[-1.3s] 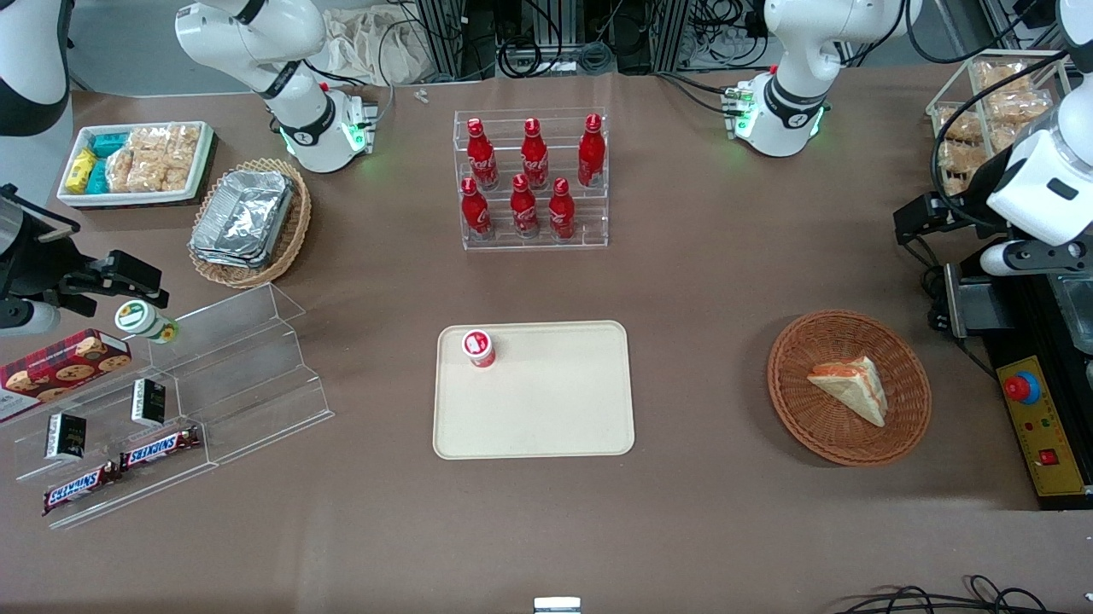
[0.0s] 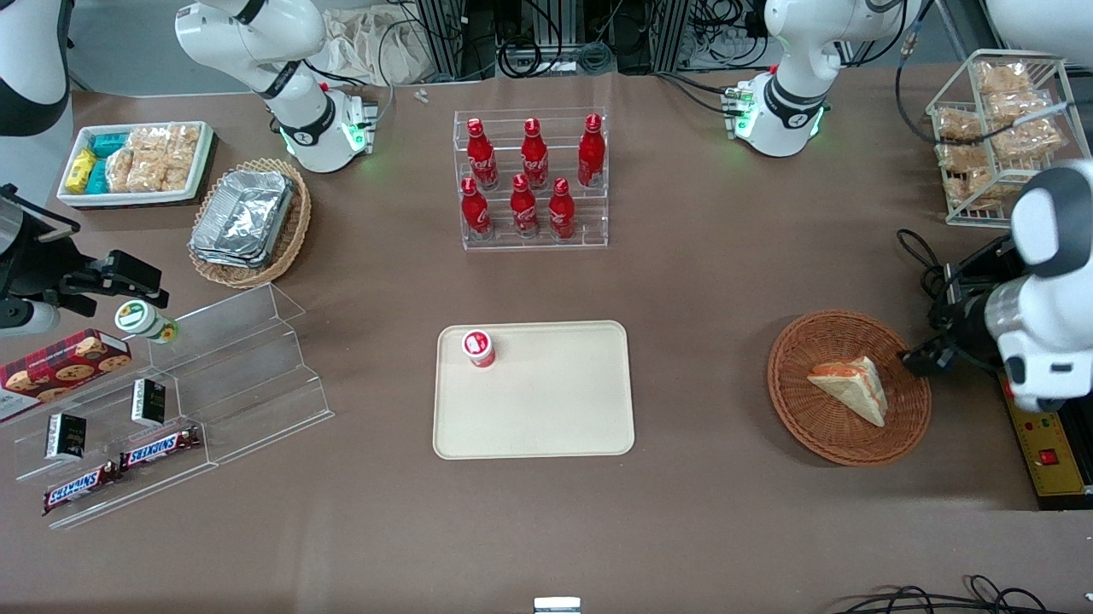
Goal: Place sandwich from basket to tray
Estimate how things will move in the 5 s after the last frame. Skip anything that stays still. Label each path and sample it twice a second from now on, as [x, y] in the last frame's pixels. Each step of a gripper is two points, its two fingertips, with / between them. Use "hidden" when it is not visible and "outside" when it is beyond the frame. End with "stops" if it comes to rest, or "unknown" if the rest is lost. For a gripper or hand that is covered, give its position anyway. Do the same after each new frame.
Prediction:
wrapped triangular sandwich: [852, 387] [852, 387] [852, 387] [809, 368] [765, 348] [720, 328] [685, 342] [651, 361] [617, 379] stops
right gripper: [903, 355]/[915, 372] [886, 361]/[886, 385] [868, 368]/[857, 399] [816, 354]/[817, 376] [763, 339]/[776, 352] [709, 324]/[735, 328] [673, 340]/[700, 342] [639, 359]/[665, 361] [605, 379]/[631, 379] [596, 381]/[629, 381] [648, 346]/[686, 347]

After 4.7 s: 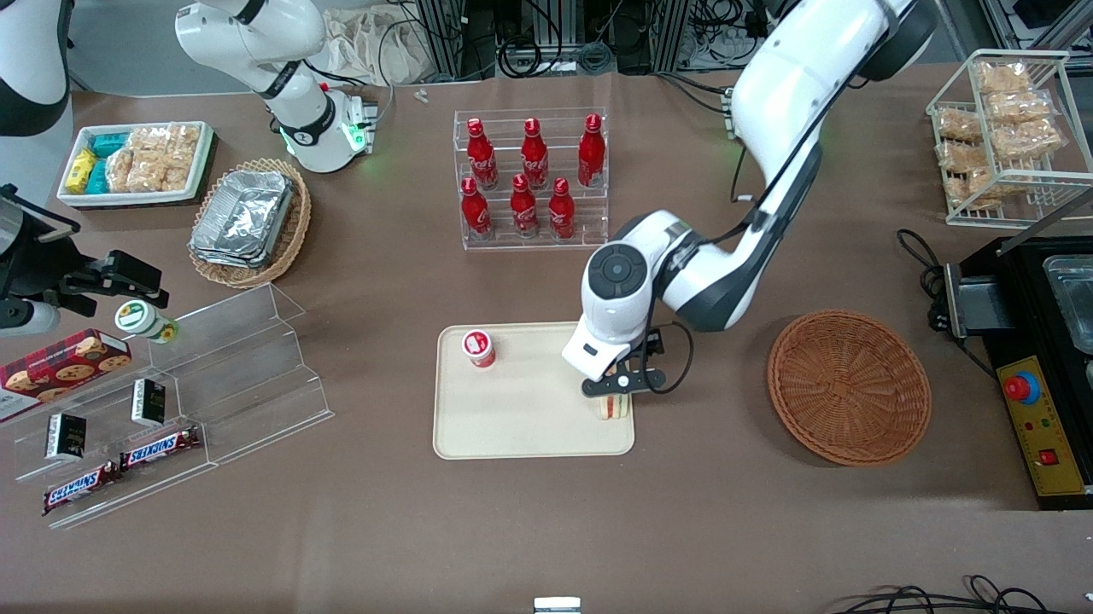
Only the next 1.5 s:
right gripper: [594, 380]/[630, 380] [675, 329]/[714, 330] [803, 264]/[823, 280] [885, 223]/[891, 249]

